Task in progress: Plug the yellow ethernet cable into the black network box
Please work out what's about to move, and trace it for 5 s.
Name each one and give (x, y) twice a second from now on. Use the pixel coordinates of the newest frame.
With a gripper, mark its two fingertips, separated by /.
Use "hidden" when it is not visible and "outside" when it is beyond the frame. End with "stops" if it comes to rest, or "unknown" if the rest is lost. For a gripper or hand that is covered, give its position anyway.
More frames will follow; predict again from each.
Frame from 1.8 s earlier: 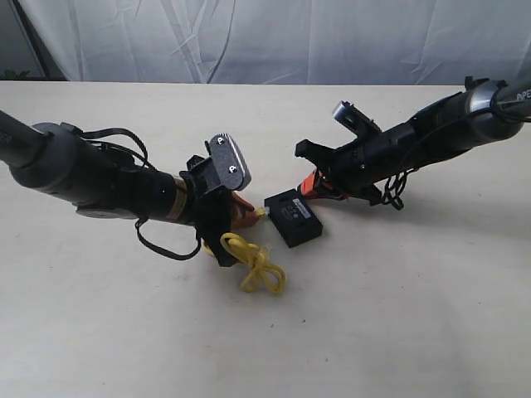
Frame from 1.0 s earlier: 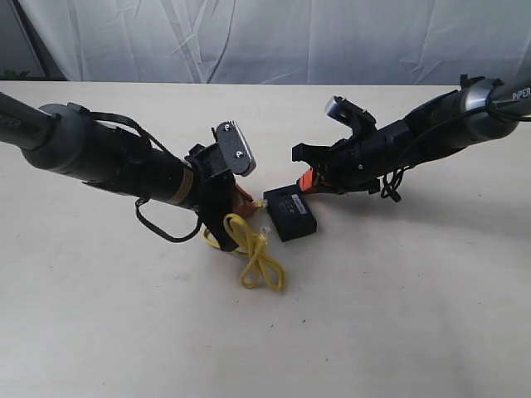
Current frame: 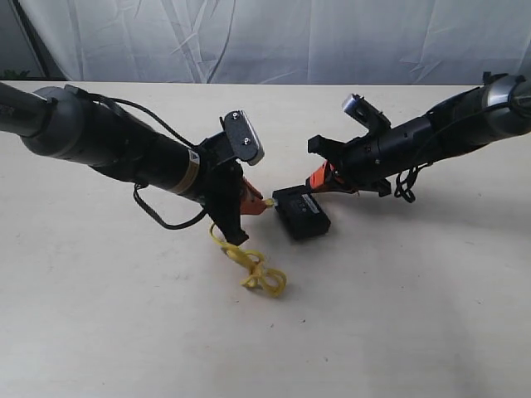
robot's left gripper: (260, 203)/(262, 209) (258, 203)/(260, 209) (258, 204)/(261, 210) (257, 205)/(259, 211) (255, 204)/(258, 210) (254, 206)/(256, 212) (255, 203)/(258, 209) (255, 203)/(258, 208) (254, 202)/(257, 208) (250, 193)/(261, 218) (241, 147)/(260, 179)
robot's right gripper: (303, 186)/(303, 186) (321, 191)/(321, 191) (326, 191)/(326, 191) (300, 197)/(300, 197) (295, 187)/(295, 187) (293, 188)/(293, 188) (312, 183)/(312, 183) (296, 186)/(296, 186) (290, 201)/(290, 201) (290, 197)/(290, 197) (291, 187)/(291, 187)

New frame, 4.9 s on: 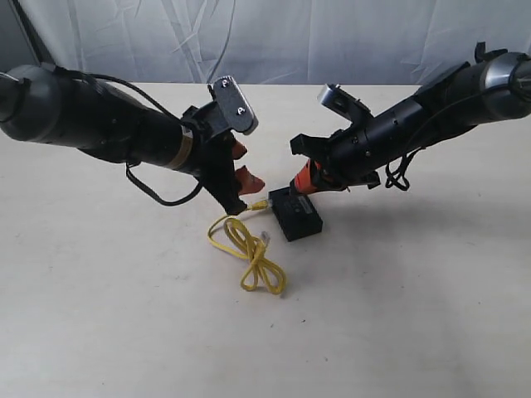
robot's left gripper: (243, 155)/(260, 188) (221, 123)/(223, 125) (208, 107)/(208, 107) (189, 101)/(189, 101) (172, 124)/(172, 124) (137, 103)/(137, 103) (18, 136)/(19, 136) (85, 210)/(85, 210) (56, 201)/(57, 201) (48, 198)/(48, 198) (2, 182)/(2, 183)
robot's right gripper: (289, 190)/(289, 190) (320, 182)/(320, 182) (322, 188)/(322, 188) (320, 200)/(320, 200) (329, 211)/(329, 211) (330, 210)/(330, 210) (332, 208)/(332, 208) (341, 231)/(341, 231) (421, 216)/(421, 216) (496, 210)/(496, 210) outside

